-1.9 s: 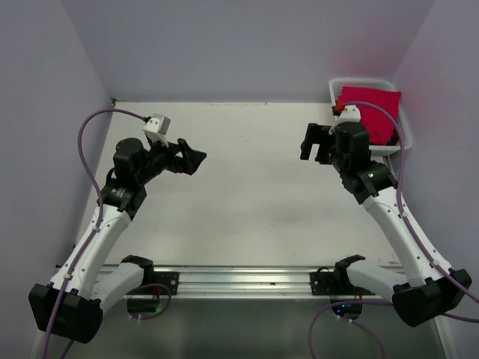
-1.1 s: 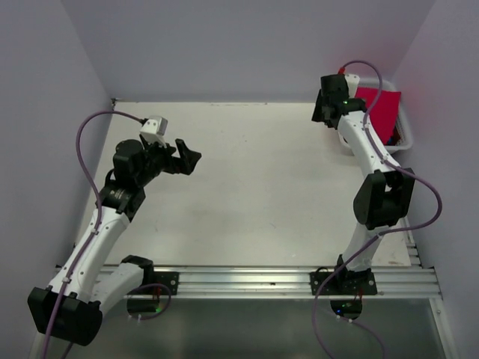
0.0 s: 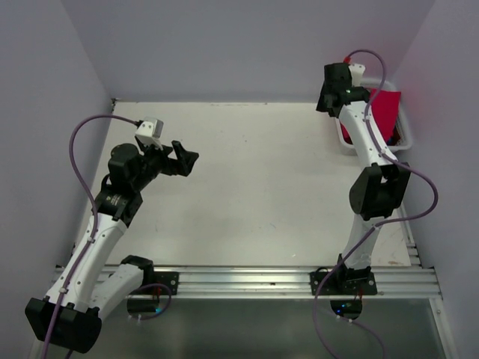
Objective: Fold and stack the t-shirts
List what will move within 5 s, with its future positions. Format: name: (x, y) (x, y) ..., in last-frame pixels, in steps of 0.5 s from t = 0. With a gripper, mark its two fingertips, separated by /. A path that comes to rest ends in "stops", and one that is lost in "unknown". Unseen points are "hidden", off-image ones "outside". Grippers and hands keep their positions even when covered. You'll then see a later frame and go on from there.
red t-shirt: (368, 114) (368, 114) (368, 114) (368, 114) (367, 114) (350, 115) (311, 137) (275, 160) (248, 173) (243, 173) (248, 183)
robot's right gripper: (330, 110)/(356, 116) (346, 109)/(370, 118) (358, 114)/(377, 124) (343, 118)/(352, 124) (350, 123)/(350, 123) (344, 90)/(344, 90) (291, 107)/(291, 107) (248, 133)/(248, 133) (244, 135)/(244, 135) (241, 125)/(241, 125) (242, 142)/(261, 136)

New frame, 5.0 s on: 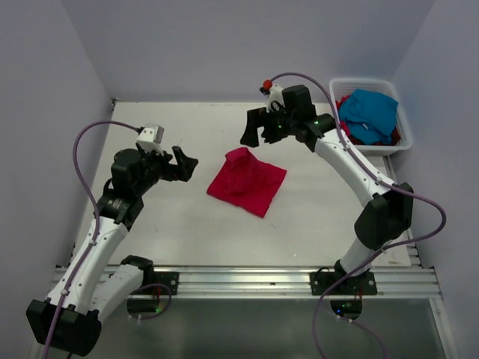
red t-shirt: (248, 182) (245, 183) (245, 183) (246, 183) (248, 183) (248, 183) (238, 172) (232, 169) (229, 169) stops
robot's left gripper: (173, 155)/(196, 160) (188, 160)/(210, 164) (226, 193)/(243, 202) (224, 182)/(238, 193) (231, 188)/(238, 194) (234, 177)/(234, 177) (217, 107)/(217, 107) (209, 110)/(209, 110) (207, 109)/(207, 109) (195, 117)/(195, 117) (167, 133)/(167, 133)
robot's right gripper: (242, 142)/(261, 135) (249, 142)/(272, 134) (256, 150)/(279, 142) (261, 153)/(286, 145) (271, 152)/(297, 144) (274, 157)/(300, 149) (275, 164)/(300, 156) (249, 182)/(270, 176) (231, 201)/(243, 196) (248, 188)/(248, 188) (288, 157)/(288, 157)

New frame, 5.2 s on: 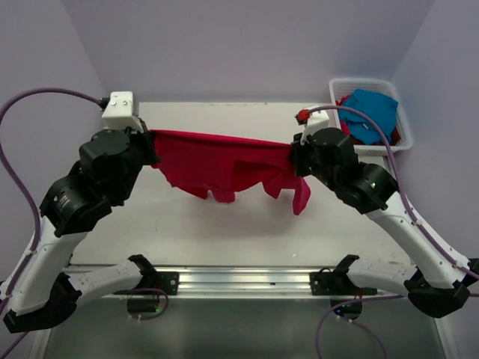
red t-shirt: (228, 165) (227, 178) (230, 193) stops
robot's left gripper: (150, 131)/(150, 131) (168, 150)/(168, 150) (175, 167)/(175, 167) (171, 158)/(196, 154) (184, 190)/(202, 186) (185, 199)/(194, 195) (183, 202)/(192, 197) (186, 196)/(195, 191) (187, 191)/(194, 187) (185, 196)/(191, 193) (189, 194)/(195, 191)
robot's right gripper: (292, 153)/(292, 153) (281, 159)/(281, 159) (269, 175)/(269, 175) (269, 177)/(269, 177) (268, 178)/(268, 178) (268, 180)/(268, 180) stops

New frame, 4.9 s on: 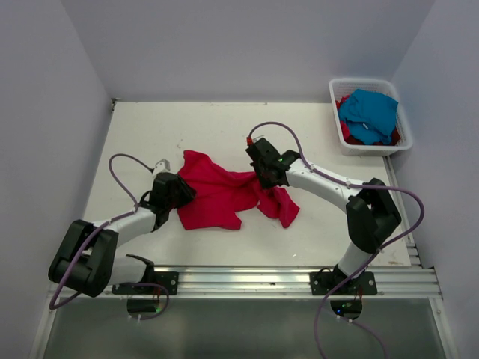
red t-shirt: (231, 194) (231, 194) (231, 194) (231, 194) (231, 194) (231, 194) (229, 192) (226, 188) (221, 184) (209, 178) (202, 177)
robot's left gripper: (189, 194)/(195, 191) (190, 193)/(196, 190) (191, 196)/(196, 193) (192, 195)/(192, 195) (191, 188)/(193, 187) (192, 190)/(192, 190) (190, 178)/(190, 178) (181, 150)/(181, 150) (163, 113)/(163, 113) (158, 94)/(158, 94) (155, 95)/(155, 95)
robot's right gripper: (268, 183)/(268, 183) (268, 183)/(268, 183) (268, 183)/(268, 183) (268, 184)/(268, 184) (268, 185)/(268, 185) (269, 186)/(269, 186) (270, 184)/(288, 178) (280, 184)/(305, 181) (276, 192)/(301, 191) (268, 203)/(286, 200) (275, 202)/(275, 202)

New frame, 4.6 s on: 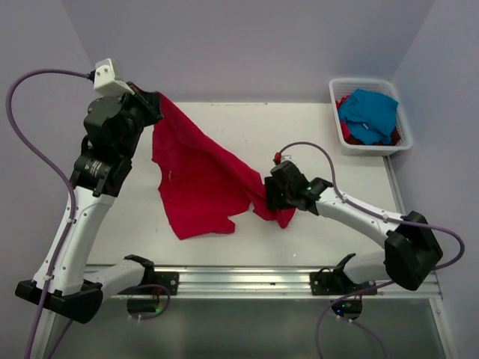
red t-shirt: (207, 177) (201, 177) (198, 177) (197, 177) (194, 178) (185, 180) (187, 183) (187, 183) stops
robot's left gripper: (157, 93)/(157, 93) (153, 95)/(153, 95) (144, 98)/(144, 98) (132, 93)/(132, 93) (122, 90)/(122, 90) (124, 90)/(124, 90) (131, 100)/(131, 100) (127, 102)/(127, 102) (132, 106)/(132, 106) (134, 108)/(134, 108) (134, 109)/(134, 109)
robot's right gripper: (268, 204)/(284, 202) (275, 199)/(275, 199) (274, 187)/(274, 187) (300, 187)/(300, 187) (291, 190)/(308, 186) (261, 207)/(272, 204) (255, 193)/(261, 191) (261, 198)/(263, 198) (261, 206)/(261, 206) (255, 196)/(255, 196) (255, 182)/(255, 182)

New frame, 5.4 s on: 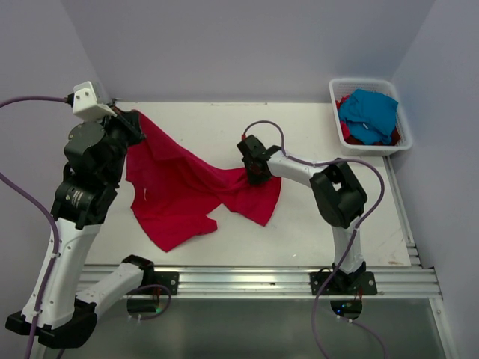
red t-shirt: (192, 185) (192, 185) (197, 186) (202, 188) (211, 188) (224, 182) (231, 164) (238, 147) (259, 138) (291, 187) (272, 209)
robot's left gripper: (135, 111)/(135, 111) (137, 112)/(137, 112) (137, 112)/(137, 112) (139, 114)/(139, 114) (134, 109)/(134, 109) (108, 112)/(108, 112) (122, 81)/(122, 81) (206, 57)/(206, 57) (268, 77)/(268, 77) (263, 122)/(263, 122) (255, 136)/(255, 136)
robot's right gripper: (255, 182)/(259, 181) (258, 182)/(259, 182) (266, 183)/(266, 183) (275, 175)/(275, 175) (296, 149)/(296, 149) (336, 141)/(336, 141) (336, 101)/(336, 101) (302, 71)/(302, 71) (305, 66)/(305, 66) (295, 90)/(295, 90) (289, 105)/(289, 105)

